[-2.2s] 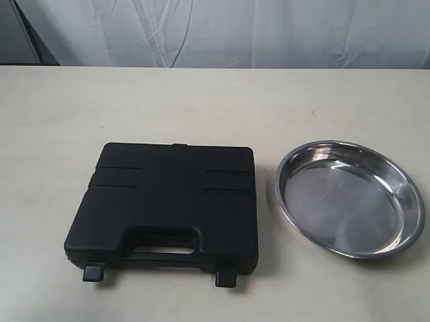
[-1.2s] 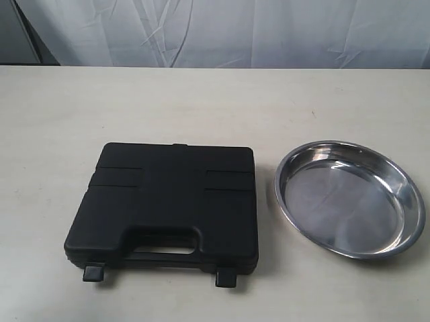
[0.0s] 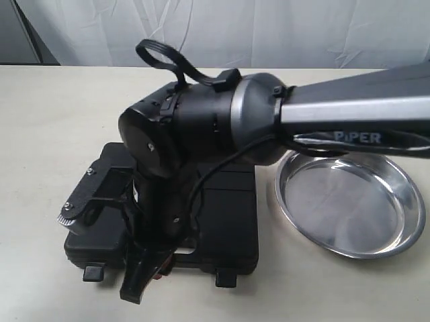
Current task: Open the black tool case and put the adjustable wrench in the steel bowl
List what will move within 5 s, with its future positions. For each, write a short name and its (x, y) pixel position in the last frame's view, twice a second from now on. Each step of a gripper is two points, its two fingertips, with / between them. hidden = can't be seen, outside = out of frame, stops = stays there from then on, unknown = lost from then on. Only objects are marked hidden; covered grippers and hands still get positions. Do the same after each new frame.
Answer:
black tool case: (165, 208) (165, 208) (169, 205) (174, 210) (175, 215) stops
robot's right gripper: (146, 281)/(160, 247) (162, 282)/(170, 261) (159, 272)/(164, 258) (160, 280)/(166, 266) (160, 298)/(171, 272) (165, 290)/(170, 277) (158, 280)/(164, 267) (160, 288)/(166, 275) (158, 287)/(164, 273) (154, 280)/(160, 267) (152, 281)/(158, 269)

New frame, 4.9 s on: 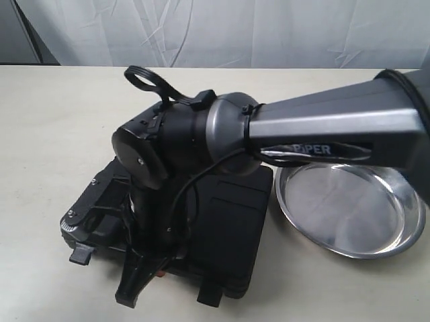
black tool case: (171, 215) (171, 217) (171, 216) (175, 203) (182, 183) (182, 181) (181, 178) (156, 199) (144, 218) (143, 221) (143, 221)
adjustable wrench with black handle: hidden hidden hidden hidden (200, 191) (189, 205) (177, 219) (137, 257) (128, 266) stops
robot's right gripper: (151, 277)/(157, 264) (150, 284)/(156, 271) (146, 281)/(152, 269) (144, 241)/(150, 227) (173, 126)/(176, 116) (160, 115)/(166, 105) (214, 62)/(220, 52) (208, 79)/(212, 70) (229, 80)/(229, 80) (124, 170)/(124, 170) (81, 256)/(81, 256)

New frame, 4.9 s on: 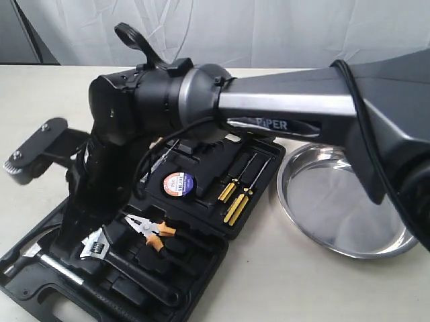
black tool case: (143, 221) (143, 221) (143, 221) (143, 221) (143, 221) (143, 221) (141, 218) (137, 213) stops
adjustable wrench with black handle: (128, 266) (128, 266) (128, 266) (128, 266) (128, 266) (128, 266) (125, 259) (116, 231) (215, 149) (322, 170) (337, 185)
robot's right gripper: (85, 227)/(85, 227) (180, 227)/(180, 227) (78, 231)/(78, 231) (96, 270)/(119, 243) (101, 289)/(124, 262) (110, 283)/(123, 269) (106, 267)/(117, 253) (97, 244)/(109, 229) (199, 151)/(211, 142) (323, 164)/(337, 160) (322, 180)/(335, 176)

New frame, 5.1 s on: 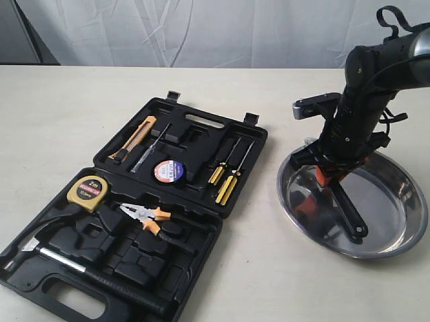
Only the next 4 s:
adjustable wrench with black handle: (335, 188) (342, 202) (345, 208) stops
robot's right gripper: (322, 181)/(335, 177) (327, 189)/(353, 181) (379, 102)/(379, 102) outside outside outside outside stops

